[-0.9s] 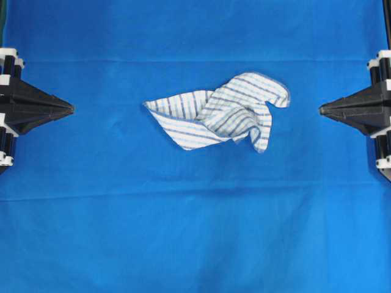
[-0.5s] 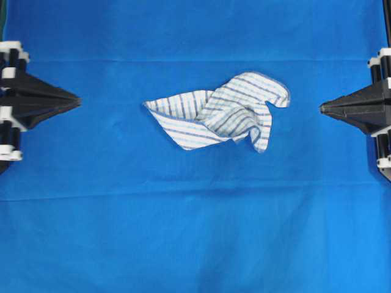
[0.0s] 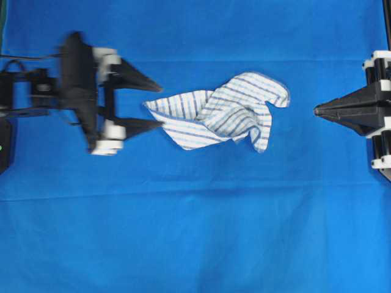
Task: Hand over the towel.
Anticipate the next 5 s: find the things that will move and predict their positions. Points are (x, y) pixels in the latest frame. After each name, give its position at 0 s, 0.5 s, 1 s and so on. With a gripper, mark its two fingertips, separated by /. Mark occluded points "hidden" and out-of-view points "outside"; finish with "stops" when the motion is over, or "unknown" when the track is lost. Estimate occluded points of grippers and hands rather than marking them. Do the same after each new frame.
blue-striped white towel: (222, 112) (224, 112) (226, 112) (229, 115) (202, 121) (191, 124) (189, 125) (174, 126) (165, 126) (173, 121) (231, 117)
robot's left gripper: (166, 84)/(168, 125) (209, 110)/(213, 149) (213, 122)/(215, 148) (214, 118)/(214, 123) (186, 107)/(186, 113) (183, 106)/(183, 112) (183, 108)/(183, 115) (183, 112)/(183, 119) (183, 115)/(183, 122) (184, 95)/(183, 137) (145, 78)/(142, 136)
robot's right gripper: (313, 128)/(311, 113) (307, 130)/(306, 115) (304, 131)/(303, 117) (305, 131)/(303, 117) (307, 129)/(306, 114) (299, 147)/(294, 99) (230, 147)/(230, 95) (164, 155)/(167, 106) (158, 139)/(160, 120) (169, 137)/(170, 117) (227, 134)/(226, 113)

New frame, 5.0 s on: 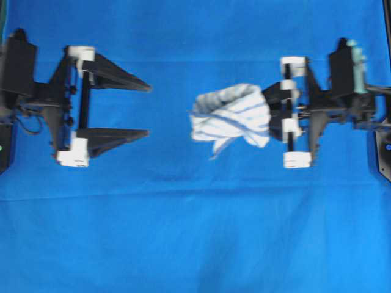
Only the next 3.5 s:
blue-striped white towel: (231, 117) (239, 114) (218, 118) (201, 121) (201, 121) (199, 123) stops
robot's left gripper: (146, 78)/(143, 136) (128, 72)/(125, 131) (128, 72)/(125, 131) (129, 73)/(126, 131) (129, 74)/(126, 131) (129, 74)/(126, 132) (130, 76)/(126, 133) (110, 77)/(105, 134)
robot's right gripper: (225, 134)/(225, 113) (235, 129)/(235, 109) (200, 123)/(203, 107) (203, 133)/(206, 119) (201, 142)/(209, 109) (217, 128)/(223, 83) (258, 139)/(257, 86) (278, 137)/(276, 83)

